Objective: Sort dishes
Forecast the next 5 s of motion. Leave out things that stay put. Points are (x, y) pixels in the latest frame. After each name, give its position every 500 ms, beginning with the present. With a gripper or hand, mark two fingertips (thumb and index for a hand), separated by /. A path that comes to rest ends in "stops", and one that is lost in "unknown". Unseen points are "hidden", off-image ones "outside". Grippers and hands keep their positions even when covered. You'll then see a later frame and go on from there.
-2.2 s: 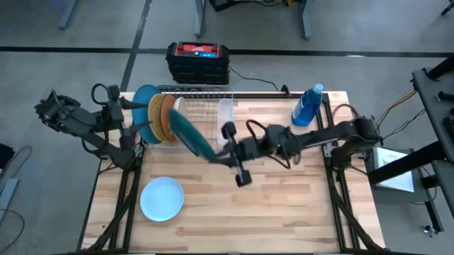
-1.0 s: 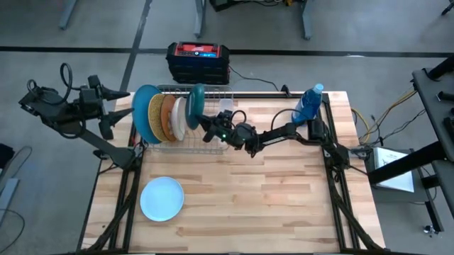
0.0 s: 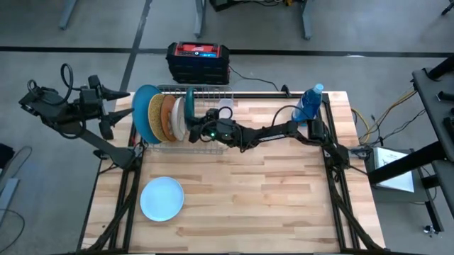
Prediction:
dark teal plate: (189, 109) (188, 109) (188, 111) (189, 117) stops
robot's left gripper: (132, 95)/(136, 109) (132, 95)/(136, 109) (132, 95)/(136, 109) (132, 95)/(136, 109) (132, 95)/(136, 109) (133, 97)/(136, 110) (133, 99)/(136, 112) (138, 104)/(140, 118) (140, 107)/(142, 121) (143, 112)/(143, 127) (144, 114)/(145, 128)
robot's right gripper: (186, 117)/(186, 117) (185, 116)/(185, 116) (185, 117)/(185, 117) (186, 120)/(186, 120) (185, 122)/(188, 120) (181, 122)/(186, 118) (182, 126)/(189, 119) (187, 141)/(193, 131) (186, 191)/(190, 182) (180, 191)/(185, 185) (180, 193)/(185, 188)

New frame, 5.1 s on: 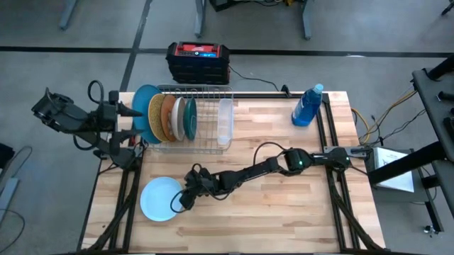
light blue plate: (162, 199) (169, 204) (176, 208) (195, 185) (204, 179) (202, 177) (199, 172) (197, 171) (193, 171) (189, 157) (192, 160)
robot's left gripper: (146, 116)/(147, 130) (147, 117)/(148, 131) (152, 124)/(152, 138) (164, 153)/(160, 166) (181, 161)/(178, 175) (194, 164)/(191, 178) (197, 169)/(197, 170) (196, 158)/(196, 159) (188, 169)/(188, 169) (183, 152)/(183, 153) (186, 158)/(186, 159)
robot's right gripper: (181, 192)/(185, 186) (182, 190)/(183, 188) (181, 188)/(181, 188) (203, 170)/(203, 170) (213, 166)/(213, 166) (205, 167)/(205, 167) (202, 168)/(203, 167) (209, 178)/(214, 167) (220, 194)/(223, 179) (218, 188)/(222, 174) (209, 165)/(215, 151)

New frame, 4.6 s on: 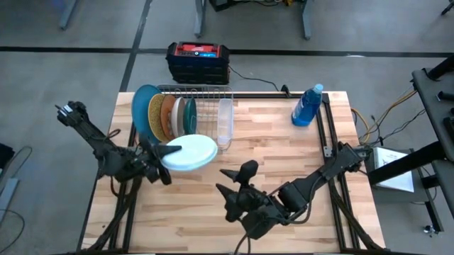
light blue plate: (189, 152) (193, 162) (192, 159) (199, 143) (205, 126) (212, 110) (205, 112) (201, 117) (201, 118) (195, 120) (195, 120)
human hand: outside outside outside outside outside (233, 241)/(223, 243) (224, 237)/(214, 239) (219, 238)/(209, 239) (219, 238)/(209, 240) (221, 237)/(211, 238) (226, 235)/(216, 236)
robot's left gripper: (181, 148)/(182, 150) (187, 159)/(188, 160) (186, 154)/(187, 158) (171, 133)/(176, 142) (161, 122)/(168, 130) stops
robot's right gripper: (217, 183)/(221, 170) (207, 163)/(212, 150) (203, 157)/(203, 155) (220, 106)/(220, 104) (218, 92)/(217, 91) (212, 103)/(210, 103) (204, 106)/(203, 105) (201, 111)/(200, 111) (201, 113)/(200, 113) (199, 112)/(196, 110) (200, 107)/(196, 103)

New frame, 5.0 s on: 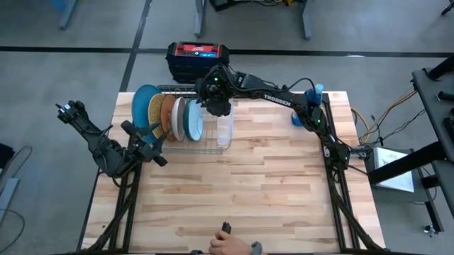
human hand: (226, 235)/(216, 236) (233, 247)/(221, 249) outside outside outside outside outside outside outside outside outside
robot's right gripper: (200, 107)/(196, 103) (198, 108)/(198, 108) (188, 109)/(188, 109) (186, 112)/(186, 112) (196, 113)/(196, 113) (184, 112)/(184, 112) (186, 114)/(186, 114) (194, 115)/(194, 115) (201, 117)/(201, 117) stops

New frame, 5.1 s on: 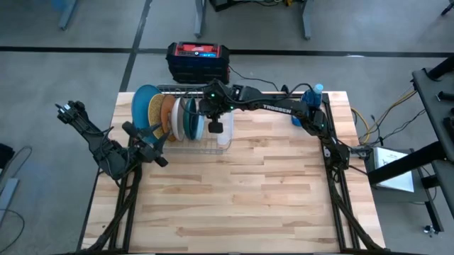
robot's left gripper: (162, 123)/(169, 131) (173, 134)/(177, 144) (181, 137)/(183, 146) (180, 145)/(179, 155) (161, 144)/(160, 154) (158, 120)/(159, 122) (127, 94)/(127, 94) (120, 92)/(120, 92) (123, 94)/(123, 94) (94, 86)/(94, 86) (105, 93)/(105, 93)
robot's right gripper: (202, 114)/(202, 114) (209, 120)/(209, 120) (224, 131)/(224, 131) (251, 139)/(251, 139) (270, 140)/(270, 140) (275, 140)/(275, 140) stops

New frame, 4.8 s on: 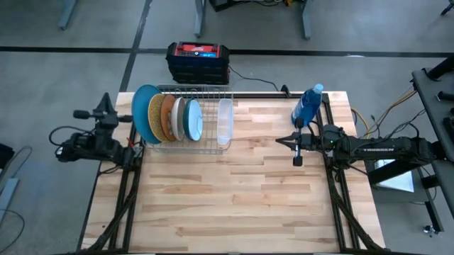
robot's left gripper: (108, 93)/(108, 93) (108, 93)/(108, 93) (114, 97)/(114, 97) (120, 101)/(120, 101) (117, 98)/(117, 98) (121, 102)/(121, 102) (120, 101)/(120, 101) (121, 101)/(121, 101) stops

